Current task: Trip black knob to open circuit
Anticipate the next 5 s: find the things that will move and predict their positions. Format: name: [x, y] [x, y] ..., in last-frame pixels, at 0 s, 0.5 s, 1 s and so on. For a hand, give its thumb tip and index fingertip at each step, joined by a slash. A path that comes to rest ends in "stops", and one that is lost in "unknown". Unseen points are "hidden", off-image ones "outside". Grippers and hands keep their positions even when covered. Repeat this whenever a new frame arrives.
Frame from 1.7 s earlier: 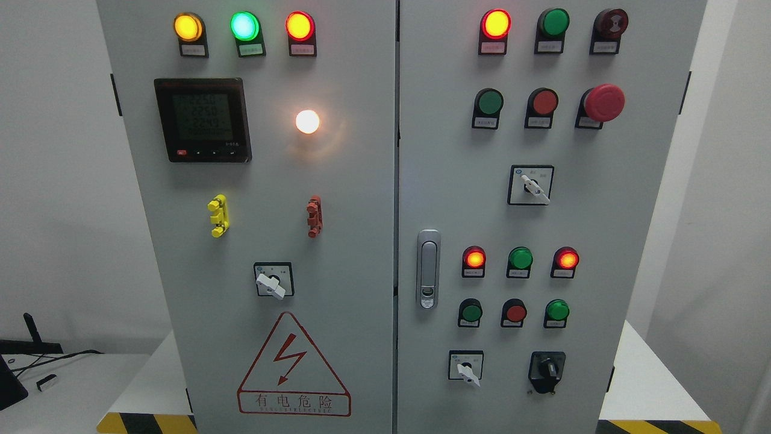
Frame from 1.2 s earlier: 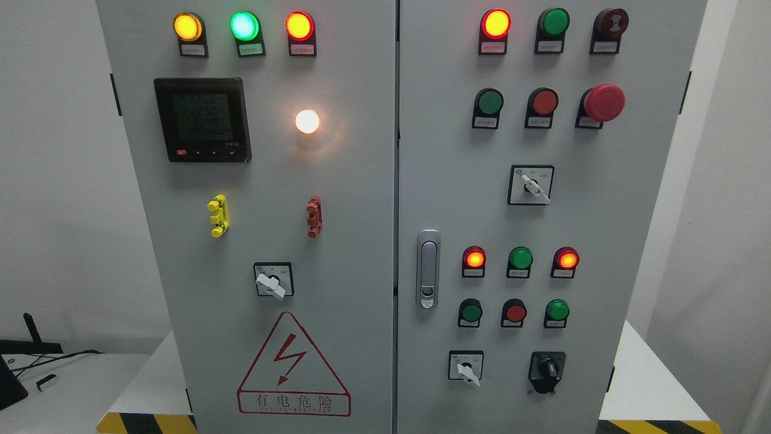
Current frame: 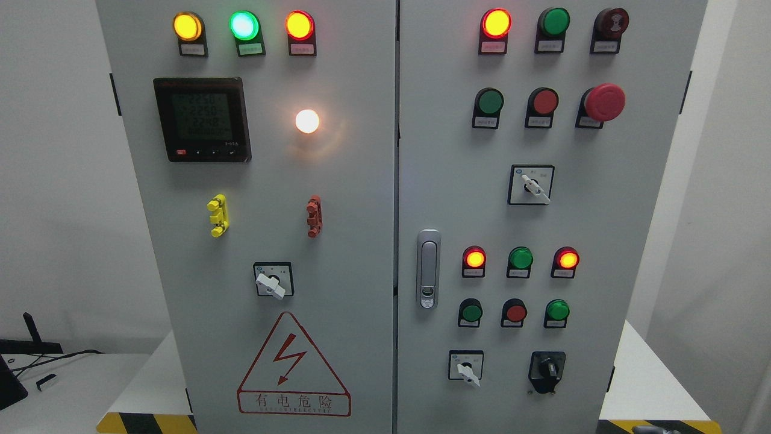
right robot hand: [628, 433]/[634, 429] [601, 423]/[606, 411] [582, 410]/[587, 397] [568, 405]/[572, 392] [563, 400]/[567, 388] [560, 397]/[564, 383] [552, 395]/[556, 382] [545, 394]/[549, 381] [539, 394]/[545, 381] [530, 394]/[541, 380] [524, 391]/[541, 379]

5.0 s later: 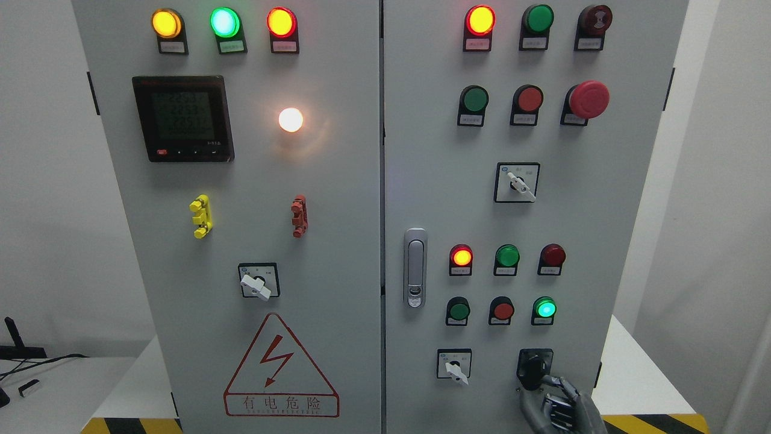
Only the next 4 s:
right robot hand: [524, 391]/[541, 379] [520, 389]/[538, 379] [520, 391]/[538, 380] [528, 392]/[541, 381] [536, 394]/[543, 382] [542, 399]/[547, 386] [558, 415]/[558, 406] [571, 433]/[576, 432] outside

